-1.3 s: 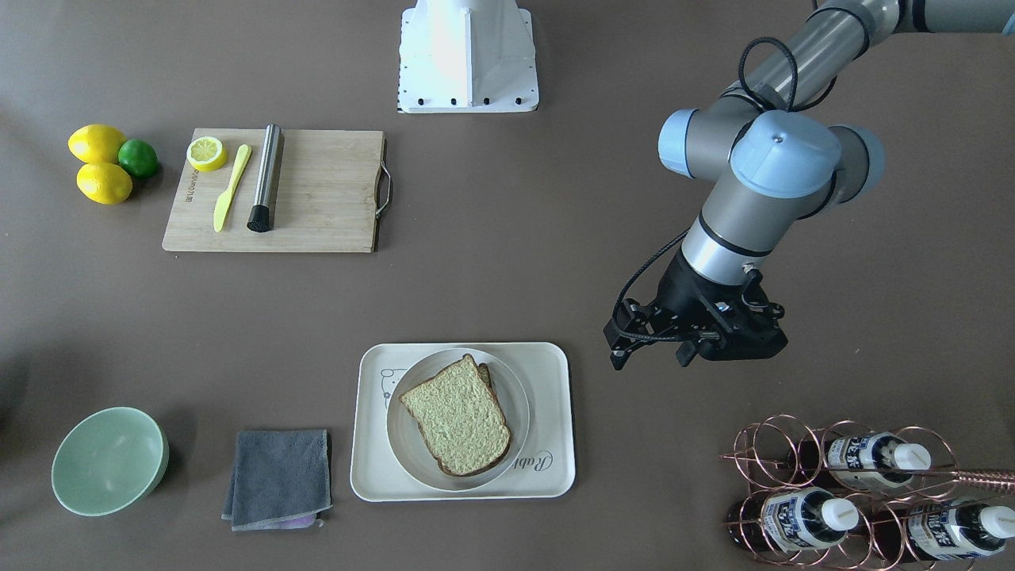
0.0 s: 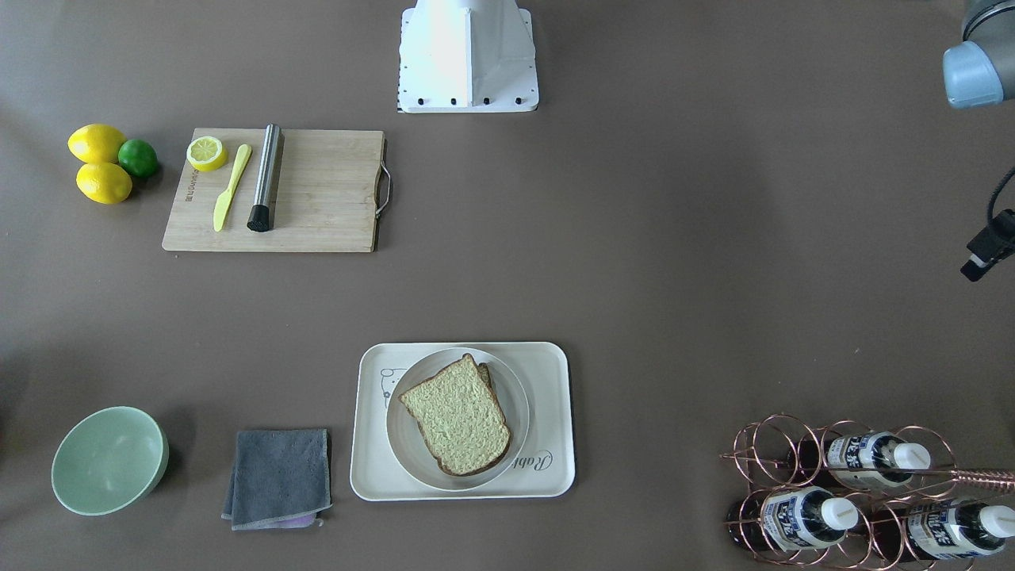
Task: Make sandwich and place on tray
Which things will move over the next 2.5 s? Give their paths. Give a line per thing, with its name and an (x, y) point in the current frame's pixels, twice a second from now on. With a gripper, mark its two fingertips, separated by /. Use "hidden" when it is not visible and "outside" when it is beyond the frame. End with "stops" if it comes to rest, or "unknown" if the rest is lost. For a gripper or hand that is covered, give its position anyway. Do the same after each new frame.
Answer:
robot's left gripper: outside/(962, 273) outside outside outside outside outside

